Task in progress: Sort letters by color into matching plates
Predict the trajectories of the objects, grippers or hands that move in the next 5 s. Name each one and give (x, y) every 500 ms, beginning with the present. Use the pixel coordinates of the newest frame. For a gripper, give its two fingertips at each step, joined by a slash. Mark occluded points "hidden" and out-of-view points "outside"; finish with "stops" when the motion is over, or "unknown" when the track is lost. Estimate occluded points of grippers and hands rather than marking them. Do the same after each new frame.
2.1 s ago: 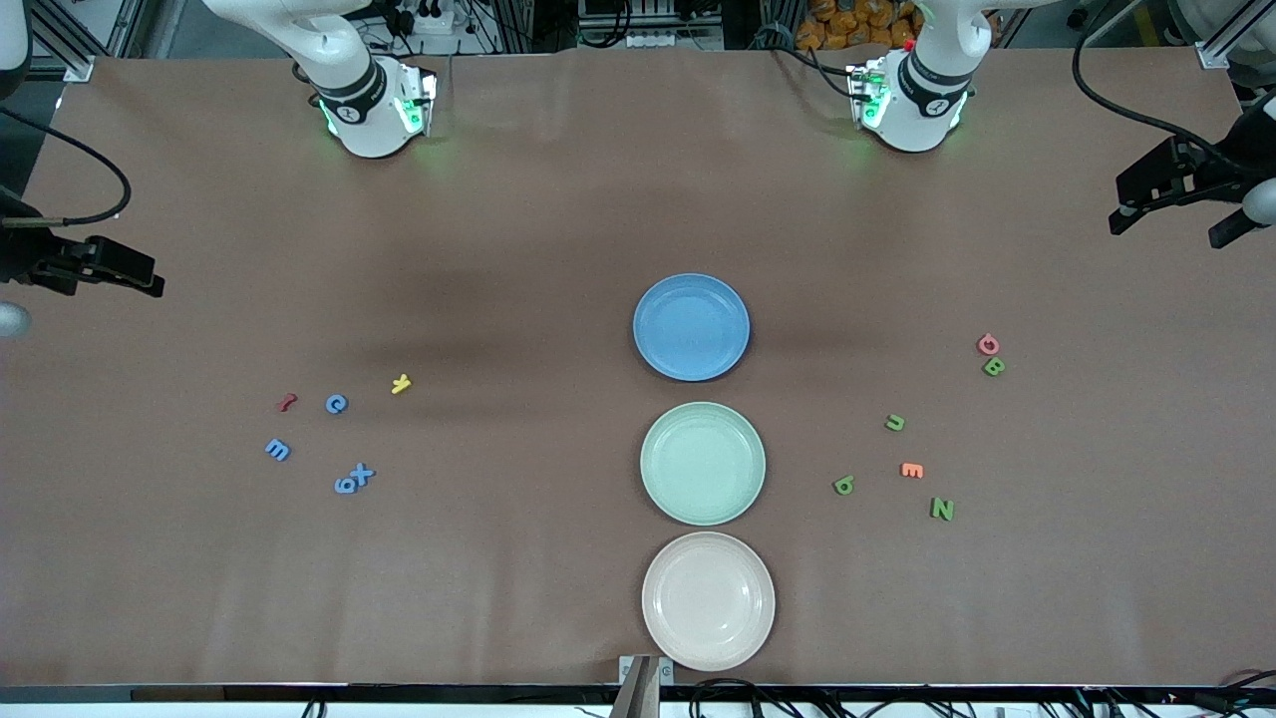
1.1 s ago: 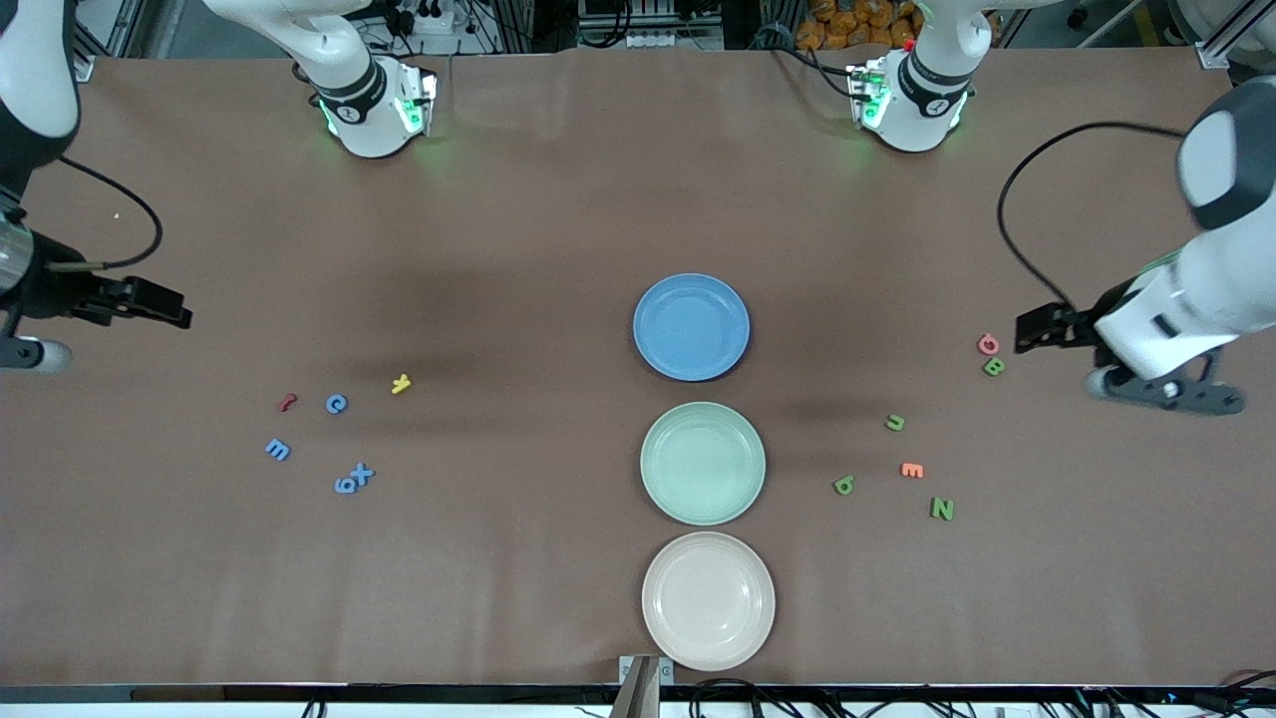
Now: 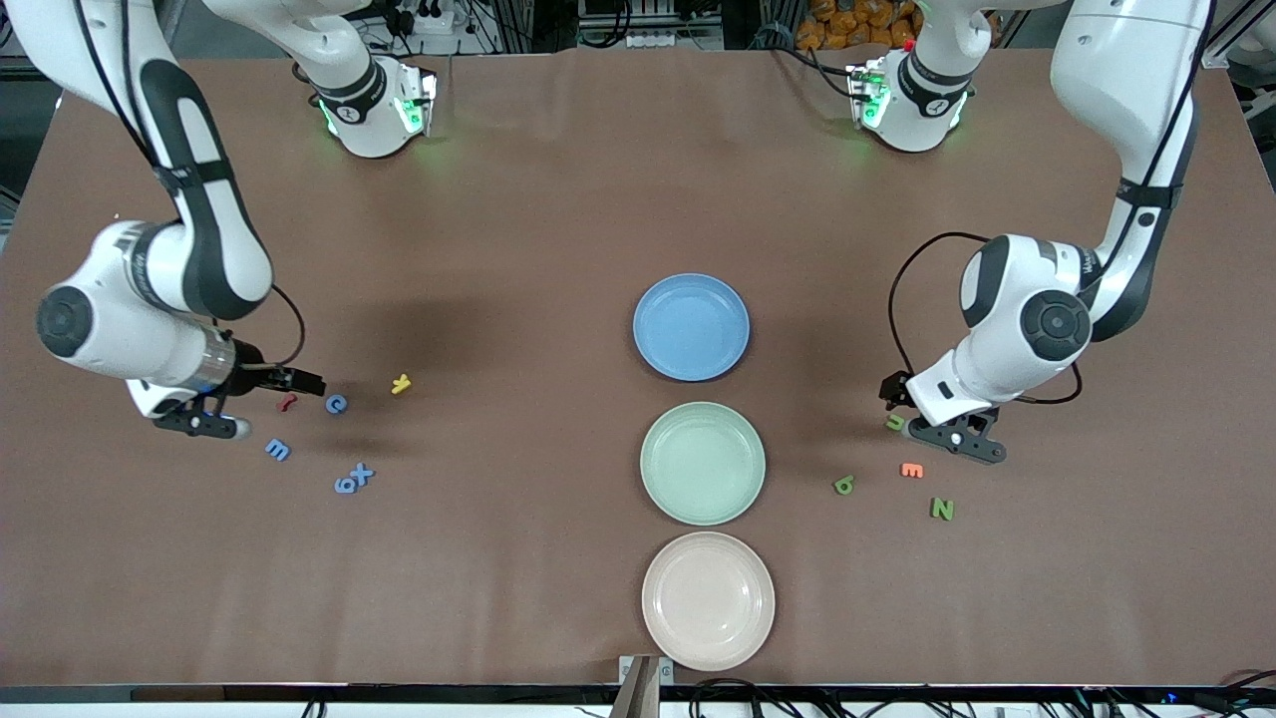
green letter U: (895, 421) hidden hidden hidden hidden hidden hidden hidden hidden hidden (698, 435)
robot's left gripper: (889, 407)/(945, 424) (874, 414)/(927, 431) (869, 408)/(919, 427) (870, 406)/(919, 426) (869, 409)/(913, 428) (869, 412)/(909, 429) (883, 422)/(899, 429) (883, 434)/(897, 440) (796, 417)/(811, 421) (724, 393)/(740, 395) (704, 431)/(723, 433)
robot's right gripper: (270, 381)/(319, 388) (299, 391)/(346, 398) (309, 394)/(355, 401) (324, 392)/(360, 397) (328, 394)/(356, 398) (323, 399)/(351, 404) (322, 404)/(348, 407) (324, 406)/(343, 409) (325, 406)/(343, 408) (333, 397)/(352, 399) (441, 375)/(461, 376)

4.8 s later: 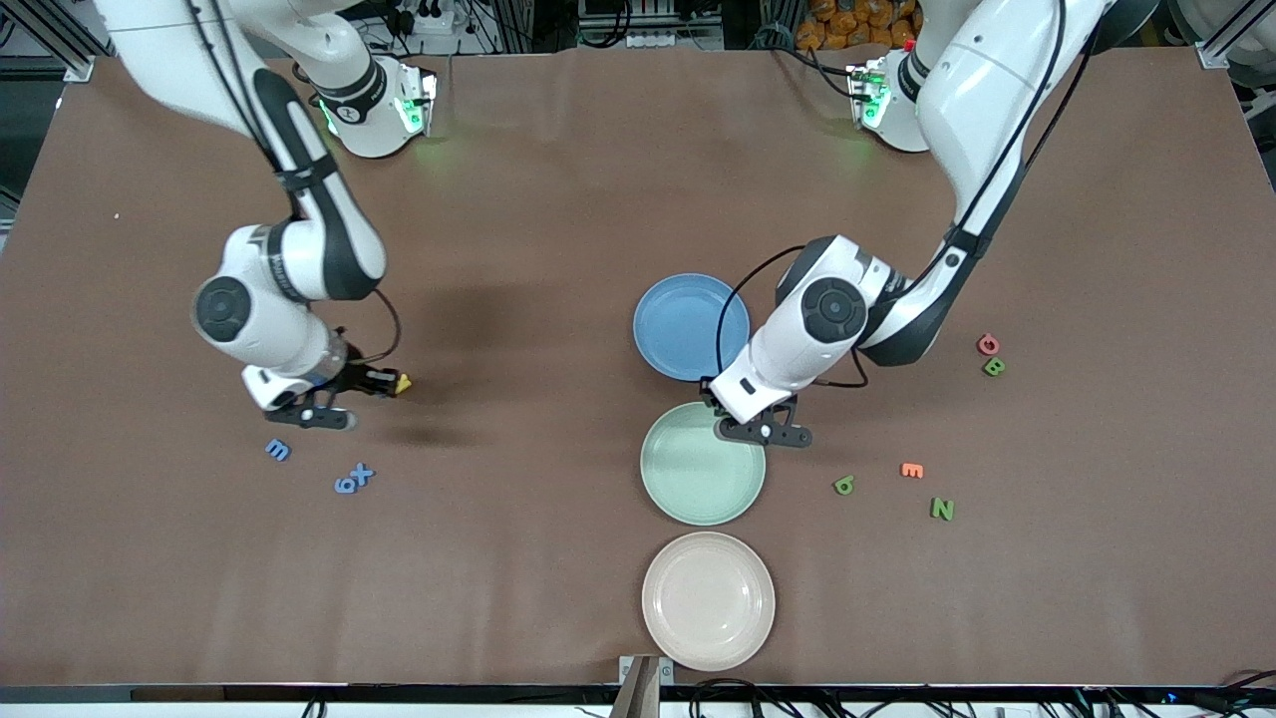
green letter P: (843, 485) (843, 485) hidden hidden hidden hidden hidden hidden hidden (708, 455) (709, 455)
robot's left gripper: (715, 411)/(731, 413) (702, 444)/(740, 449) (762, 474)/(817, 490) (796, 478)/(849, 497) (823, 482)/(875, 497) (815, 479)/(859, 492) (827, 485)/(846, 491) (827, 483)/(844, 488) (764, 475)/(782, 479) (700, 455)/(720, 458) (745, 466)/(799, 471)
robot's right gripper: (376, 389)/(396, 391) (506, 351)/(526, 351) (609, 305)/(630, 304) (657, 315)/(678, 313) (621, 328)/(673, 319) (504, 396)/(559, 389) (362, 451)/(417, 433) (270, 467)/(315, 427) (229, 465)/(267, 421) (245, 478)/(282, 435) (250, 478)/(287, 436)

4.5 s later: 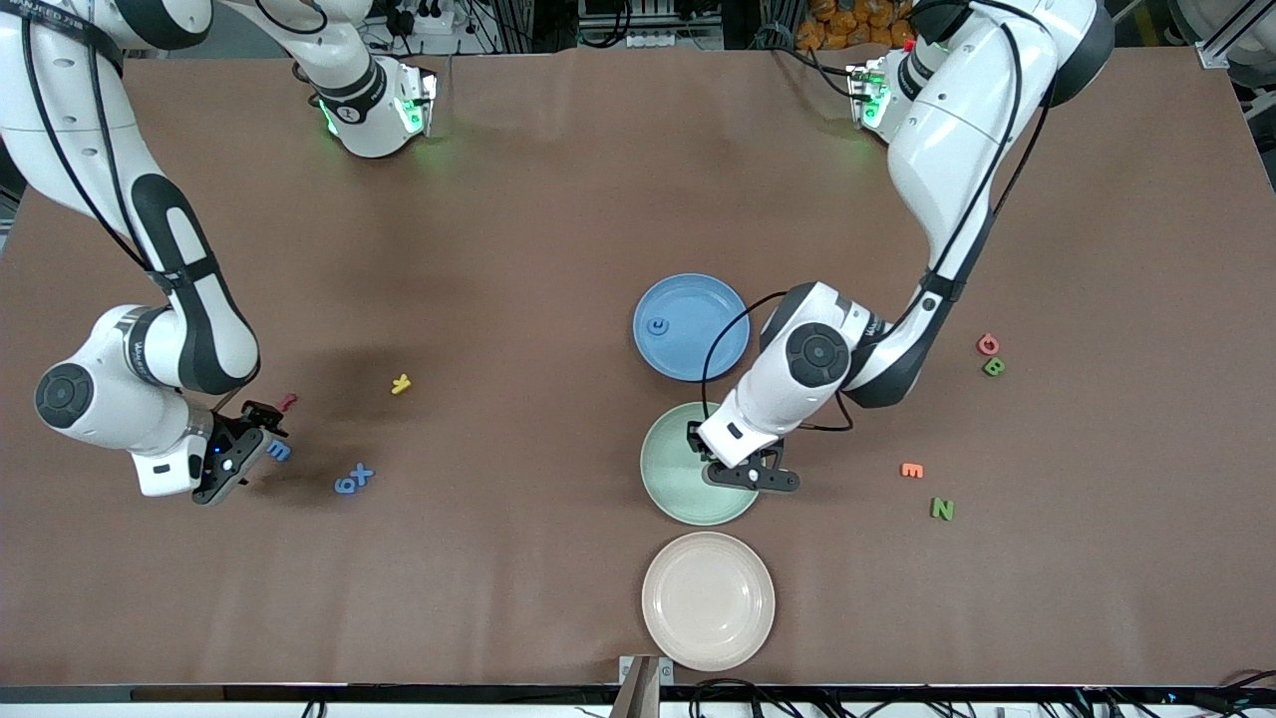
robot's left gripper: (701, 456)/(721, 458) (739, 466)/(792, 470) (872, 482)/(932, 500) (916, 481)/(975, 508) (963, 492)/(1023, 520) (958, 495)/(1016, 523) (928, 498)/(971, 519) (922, 504)/(958, 516) (918, 507)/(948, 511) stops
robot's right gripper: (244, 478)/(281, 435) (250, 478)/(287, 436) (255, 475)/(285, 439) (266, 467)/(278, 452) (267, 465)/(277, 453) (318, 450)/(331, 441) (427, 425)/(442, 420) (544, 375)/(559, 370) (625, 346)/(640, 341) (663, 324)/(678, 319) (625, 346)/(673, 331)

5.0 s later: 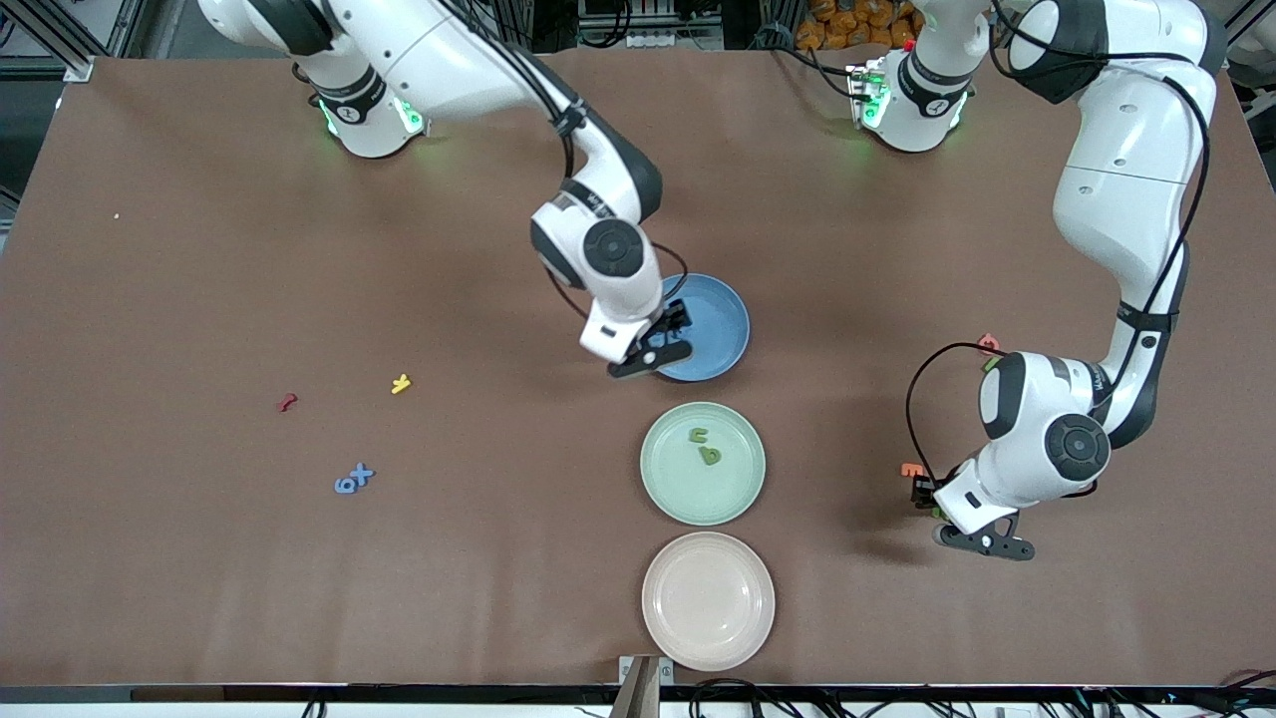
green letter N: (941, 509) (941, 509) (941, 509) (941, 509) (941, 509) (941, 509) (893, 505) (835, 501) hidden (708, 473) (708, 473)
robot's left gripper: (917, 503)/(946, 509) (922, 500)/(948, 505) (927, 500)/(953, 507) (934, 500)/(961, 509) (931, 499)/(958, 508) (935, 500)/(954, 506) (914, 510)/(933, 516) (775, 474)/(794, 478) (695, 456)/(718, 460) (749, 455)/(807, 459) (865, 411)/(929, 418)
robot's right gripper: (619, 350)/(668, 335) (488, 418)/(543, 404) (377, 449)/(433, 453) (325, 450)/(367, 483) (329, 459)/(362, 497) (339, 459)/(370, 496) (356, 470)/(370, 487) (354, 472)/(367, 484) (384, 455)/(402, 461) (476, 430)/(496, 431) (584, 377)/(603, 374)

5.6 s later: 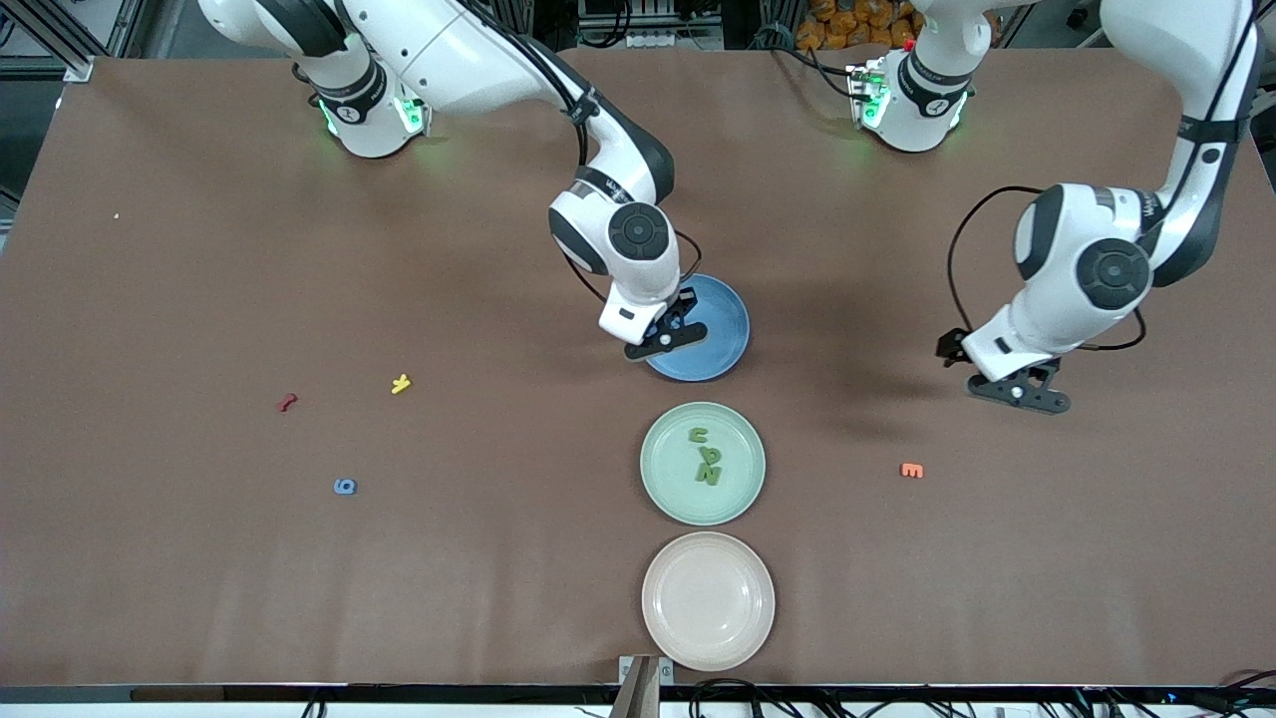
green letter B: hidden hidden (993, 367) (993, 367) (993, 367) (993, 367) (993, 367) (993, 373) (993, 382) (966, 389) (855, 390)
robot's left gripper: (946, 364)/(1004, 377) (979, 352)/(1034, 362) (996, 358)/(1048, 362) (982, 363)/(1031, 368) (972, 365)/(1017, 370) (974, 366)/(1012, 370) (976, 366)/(1010, 370) (987, 368)/(1006, 370) (987, 371)/(1006, 374) (967, 398)/(988, 402) (860, 412)/(881, 416)
robot's right gripper: (648, 328)/(666, 323) (636, 341)/(679, 325) (555, 400)/(606, 384) (425, 464)/(480, 451) (301, 488)/(358, 480) (284, 483)/(340, 479) (290, 489)/(344, 486) (307, 493)/(359, 490) (321, 495)/(362, 493) (328, 492)/(357, 491) (334, 493)/(354, 491)

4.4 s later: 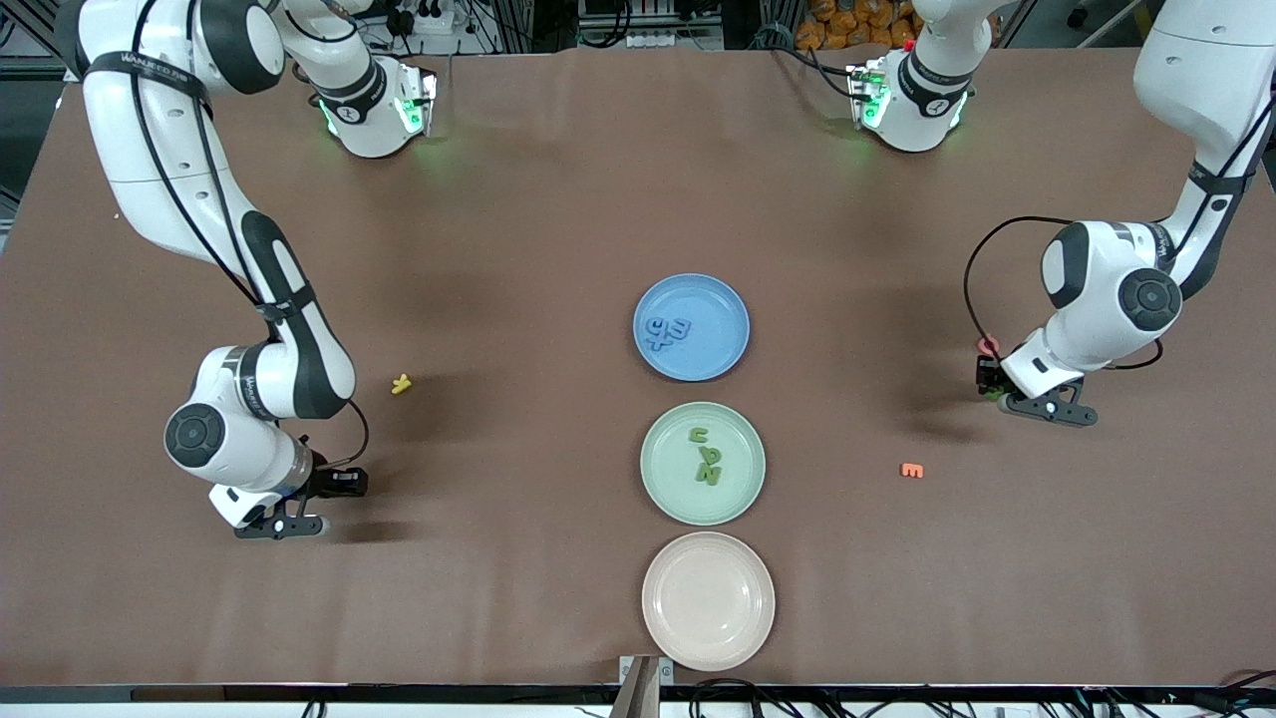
green letter B: (993, 389) (881, 390) (770, 390) (690, 395) (688, 424) (688, 438) (689, 445) stops
robot's left gripper: (980, 390)/(1000, 394) (893, 415)/(914, 419) (756, 400)/(777, 402) (682, 396)/(702, 397) (685, 427)/(705, 427) (683, 441)/(707, 441) (688, 464)/(742, 462) (728, 442)/(788, 436) (796, 394)/(865, 381) (927, 351)/(1006, 342) (986, 308)/(1067, 300)
robot's right gripper: (327, 492)/(360, 490) (332, 493)/(354, 491) (342, 486)/(362, 484) (398, 458)/(420, 456) (518, 413)/(539, 408) (571, 368)/(591, 362) (609, 330)/(629, 324) (640, 319)/(659, 312) (655, 328)/(686, 317) (621, 349)/(671, 329) (460, 427)/(515, 409)

